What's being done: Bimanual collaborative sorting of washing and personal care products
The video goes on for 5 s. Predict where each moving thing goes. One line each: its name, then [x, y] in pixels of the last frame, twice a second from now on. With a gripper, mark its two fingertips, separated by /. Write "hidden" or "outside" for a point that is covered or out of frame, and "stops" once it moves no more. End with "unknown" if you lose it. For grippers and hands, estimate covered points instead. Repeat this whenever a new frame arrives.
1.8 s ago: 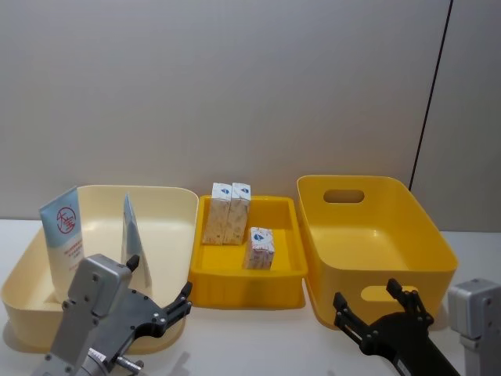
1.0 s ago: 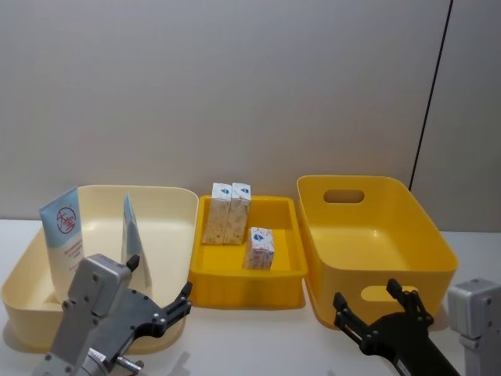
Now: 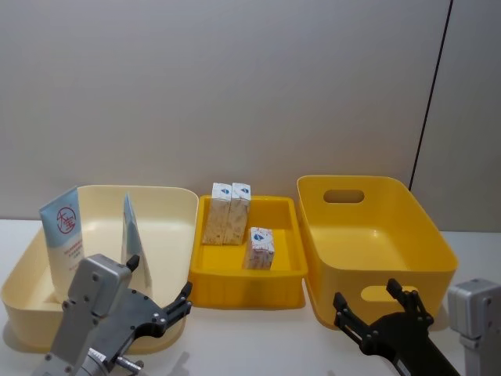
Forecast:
robot's right gripper: [337, 296]/[389, 281] [329, 267]/[381, 252] [300, 231]/[350, 217] [266, 227]/[313, 211] [255, 231]/[300, 216] [247, 243]/[292, 229] [240, 247]/[285, 234] [241, 251]/[285, 238] [239, 250]/[283, 238] [240, 249]/[278, 239] [249, 246]/[269, 241]

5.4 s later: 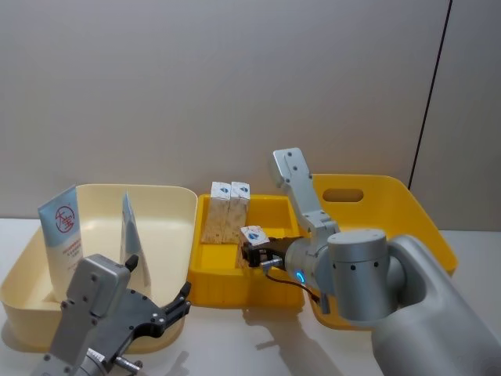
pink-patterned tissue pack: [252, 252] [251, 236] [254, 198] [281, 159] [336, 139] [392, 120] [384, 186] [372, 262] [375, 278] [377, 287] [377, 287]
robot's left gripper: [136, 256]/[187, 283] [136, 256]/[187, 283] [136, 256]/[187, 283] [136, 256]/[187, 283] [136, 256]/[187, 283] [136, 256]/[187, 283] [136, 256]/[187, 283] [136, 256]/[187, 283] [136, 256]/[187, 283] [132, 249]/[182, 274] [124, 241]/[173, 264]
robot's right gripper: [249, 246]/[269, 241] [248, 231]/[268, 226] [248, 188]/[268, 182] [261, 137]/[282, 130] [324, 90]/[348, 83] [389, 107]/[414, 101] [395, 148]/[418, 143] [372, 183]/[408, 174] [363, 195]/[409, 183] [361, 181]/[408, 169] [361, 172]/[408, 159]

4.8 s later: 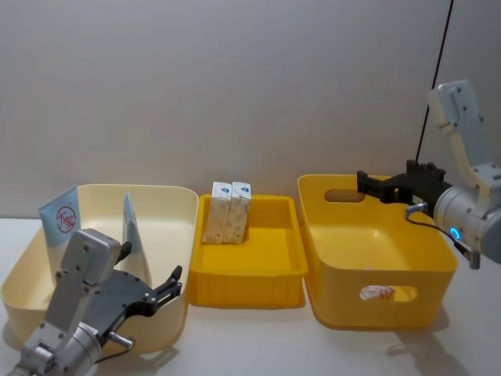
robot's left gripper: [128, 243]/[177, 267] [115, 236]/[164, 257] [113, 233]/[161, 253] [106, 228]/[151, 247] [111, 223]/[155, 242] [120, 222]/[155, 238] [131, 226]/[146, 233] stops

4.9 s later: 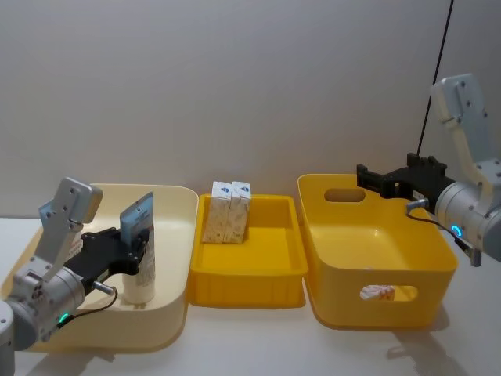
blue and white cleanser tube: [139, 250] [142, 230] [156, 179] [170, 127] [184, 90] [194, 82] [201, 81] [204, 85] [206, 88] [209, 90] [209, 91]
robot's left gripper: [133, 227]/[143, 231] [137, 207]/[148, 212] [150, 164]/[161, 169] [162, 104]/[174, 110] [176, 67]/[188, 74] [185, 59]/[197, 67] [192, 62]/[204, 69] [194, 66]/[206, 73] [197, 71]/[209, 78] [202, 73]/[214, 81] [204, 74]/[215, 82]
robot's right gripper: [360, 169]/[409, 155] [360, 169]/[409, 155] [353, 172]/[401, 157] [324, 179]/[367, 158] [298, 190]/[336, 164] [284, 178]/[323, 147] [250, 168]/[286, 132] [220, 164]/[254, 126] [207, 152]/[241, 114] [192, 145]/[225, 105] [186, 134]/[214, 99]

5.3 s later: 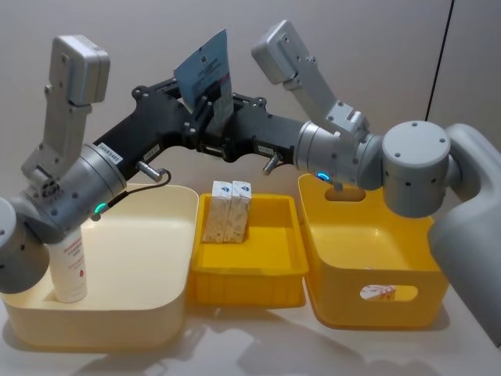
blue and white cleanser tube: [209, 92] [209, 92] [209, 92] [210, 92] [210, 92] [254, 86] [309, 79] [363, 72] [393, 96] [396, 134] [379, 172]
robot's left gripper: [204, 74]/[215, 82] [204, 74]/[216, 82] [204, 74]/[216, 82] [204, 74]/[216, 83] [195, 66]/[229, 89] [187, 62]/[236, 95] stops
robot's right gripper: [187, 128]/[210, 101] [187, 125]/[207, 101] [188, 124]/[206, 102] [188, 123]/[206, 101] [188, 123]/[206, 101] [217, 116]/[237, 95] [277, 101]/[298, 82] [344, 99]/[366, 84] [373, 122]/[395, 110] [377, 162]/[397, 152] [366, 196]/[397, 185]

